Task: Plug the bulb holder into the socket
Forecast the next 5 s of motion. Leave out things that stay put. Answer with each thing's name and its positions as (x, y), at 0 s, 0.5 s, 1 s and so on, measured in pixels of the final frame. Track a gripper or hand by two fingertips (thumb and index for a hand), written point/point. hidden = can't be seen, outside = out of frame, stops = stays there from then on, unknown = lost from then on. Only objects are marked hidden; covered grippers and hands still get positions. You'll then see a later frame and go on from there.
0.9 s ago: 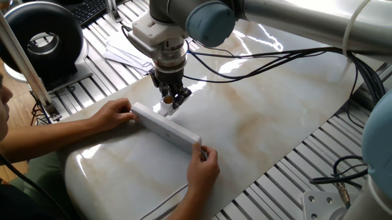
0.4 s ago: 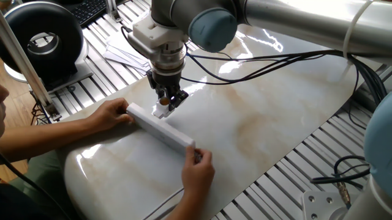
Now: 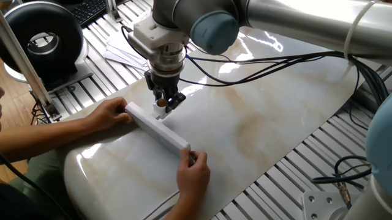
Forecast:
gripper: (157, 113)/(157, 113) (159, 114)/(159, 113) (163, 113)/(163, 113) (164, 114)/(164, 114) (164, 114)/(163, 113) (159, 117)/(158, 117) (159, 116)/(159, 116) (159, 116)/(158, 116) (155, 117)/(155, 117) (162, 122)/(151, 111) (175, 115)/(161, 101)

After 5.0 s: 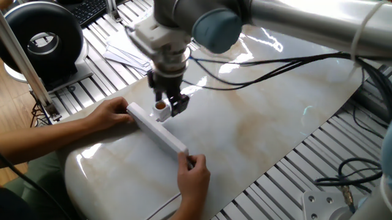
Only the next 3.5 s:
white bulb holder: (161, 111) (157, 109) (143, 113) (145, 111) (175, 99) stops
white power strip: (157, 132) (154, 131) (153, 134) (154, 132) (165, 118) stops
hand on the left: (132, 119)/(128, 108) (129, 119)/(127, 106) (118, 123)/(124, 110) (119, 119)/(124, 108) (108, 121)/(111, 114) (46, 189)/(51, 184) (34, 192)/(39, 199) (31, 189)/(39, 197)
hand on the right: (182, 153)/(188, 157) (175, 155)/(187, 155) (171, 158)/(185, 153) (172, 155)/(185, 151) (183, 141)/(188, 149) stops
gripper: (174, 116)/(160, 102) (191, 97)/(190, 96) (215, 97)/(215, 97) (218, 100)/(218, 100) (223, 110)/(223, 110) stops

